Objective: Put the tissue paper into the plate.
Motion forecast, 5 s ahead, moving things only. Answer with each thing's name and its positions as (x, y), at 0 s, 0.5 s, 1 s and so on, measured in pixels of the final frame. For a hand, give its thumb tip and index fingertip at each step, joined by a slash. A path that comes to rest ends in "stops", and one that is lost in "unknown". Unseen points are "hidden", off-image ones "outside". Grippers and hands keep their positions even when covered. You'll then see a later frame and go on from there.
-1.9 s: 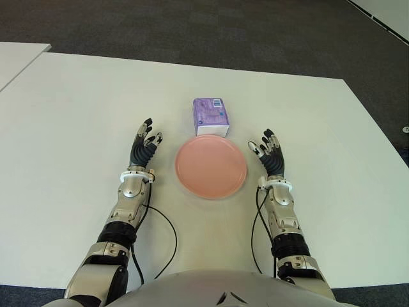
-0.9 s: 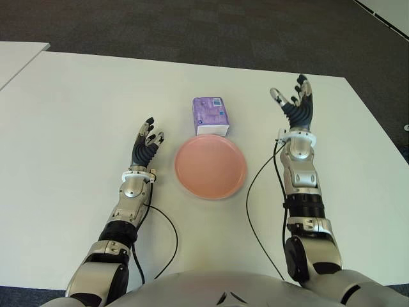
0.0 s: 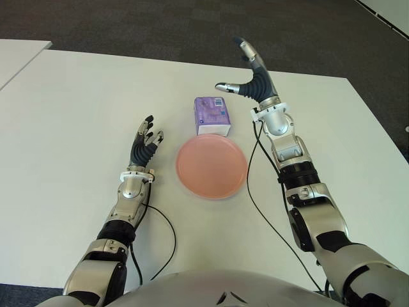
purple tissue pack: (211, 117) (211, 117) (211, 117) (211, 117) (211, 117) (215, 115) (218, 115) (232, 114) (245, 117) (255, 121) (260, 124)
right robot hand: (216, 86)/(236, 40) (211, 107)/(222, 64) (206, 128)/(208, 88) (206, 138)/(204, 101) (210, 141)/(206, 107) (211, 137)/(210, 105) (213, 135)/(214, 104) (226, 133)/(229, 104) (242, 136)/(244, 106) (253, 142)/(252, 111) (258, 146)/(257, 114)

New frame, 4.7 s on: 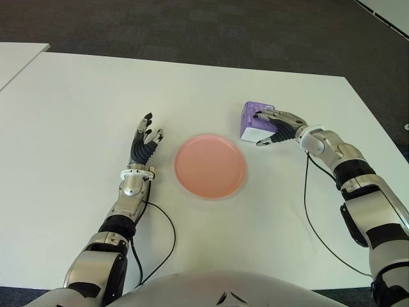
right robot hand: (257, 144)/(256, 113) (259, 147)/(258, 115) (260, 148)/(258, 115) (261, 144)/(259, 111) (268, 124)/(272, 86) (279, 99)/(295, 50) (278, 97)/(297, 51) (267, 111)/(280, 74) (258, 125)/(265, 93) (255, 131)/(258, 100) (255, 131)/(258, 100)

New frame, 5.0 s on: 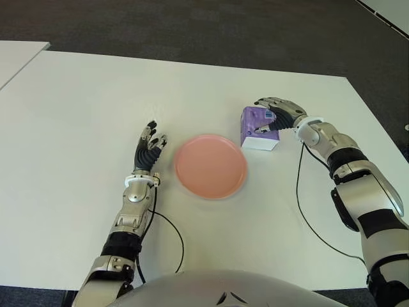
purple tissue pack: (259, 129) (259, 129) (259, 129) (259, 129) (259, 129) (259, 129) (254, 129) (253, 129) (252, 127) stops
right robot hand: (254, 131)/(258, 100) (258, 128)/(262, 97) (265, 118)/(269, 85) (269, 118)/(274, 83) (266, 128)/(268, 93) (258, 144)/(258, 111) (254, 150)/(251, 117) (253, 151)/(249, 117) (252, 149)/(248, 116) (249, 149)/(247, 116) (243, 153)/(244, 118)

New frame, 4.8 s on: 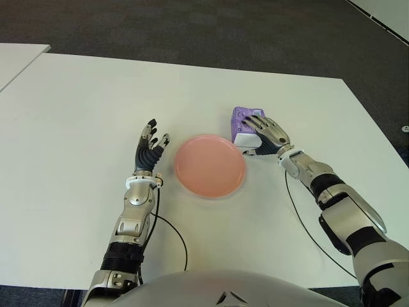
purple tissue pack: (249, 128) (248, 128) (248, 128) (249, 129) (248, 130) (248, 130) (248, 131) (247, 132) (247, 134) stops
pink round plate: (211, 166) (211, 166) (211, 166) (211, 166) (211, 167) (210, 167) (209, 167) (208, 168) (207, 170) (204, 172) (204, 172)
right robot hand: (243, 153)/(245, 118) (242, 153)/(243, 118) (242, 152)/(244, 119) (241, 149)/(245, 121) (239, 146)/(246, 122) (238, 146)/(246, 123) (238, 146)/(246, 123) (238, 148)/(245, 124) (238, 151)/(245, 127) stops

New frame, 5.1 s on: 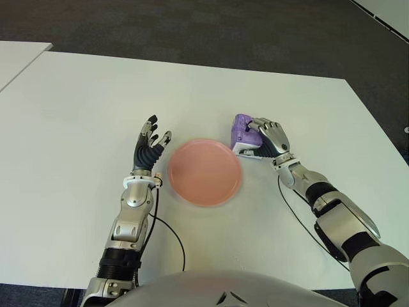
purple tissue pack: (248, 136) (256, 138) (262, 140) (261, 136) stops
left robot hand: (169, 132)/(154, 118) (167, 132)/(153, 118) (166, 132)/(152, 118) (167, 131)/(152, 117) (167, 131)/(152, 117) (167, 132)/(152, 117) (167, 132)/(152, 117) (166, 132)/(152, 117) (166, 132)/(152, 117) (165, 133)/(151, 118) (160, 137)/(147, 122)
right robot hand: (240, 152)/(247, 128) (249, 154)/(255, 130) (254, 156)/(260, 130) (257, 144)/(263, 118) (257, 143)/(260, 112) (256, 145)/(257, 109) (255, 147)/(253, 106) (257, 147)/(256, 107) (260, 147)/(261, 109) stops

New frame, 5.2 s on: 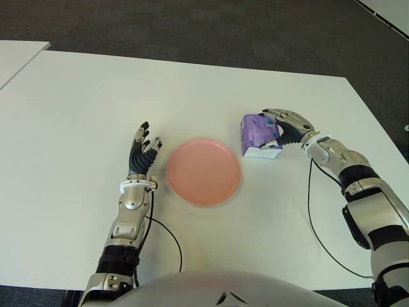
left robot hand: (158, 138)/(146, 124) (162, 135)/(149, 121) (164, 133)/(151, 118) stops
right robot hand: (260, 147)/(262, 111) (262, 143)/(263, 106) (265, 137)/(265, 100) (265, 139)/(264, 100) (262, 145)/(260, 107) (256, 151)/(255, 116) (254, 150)/(253, 115) stops

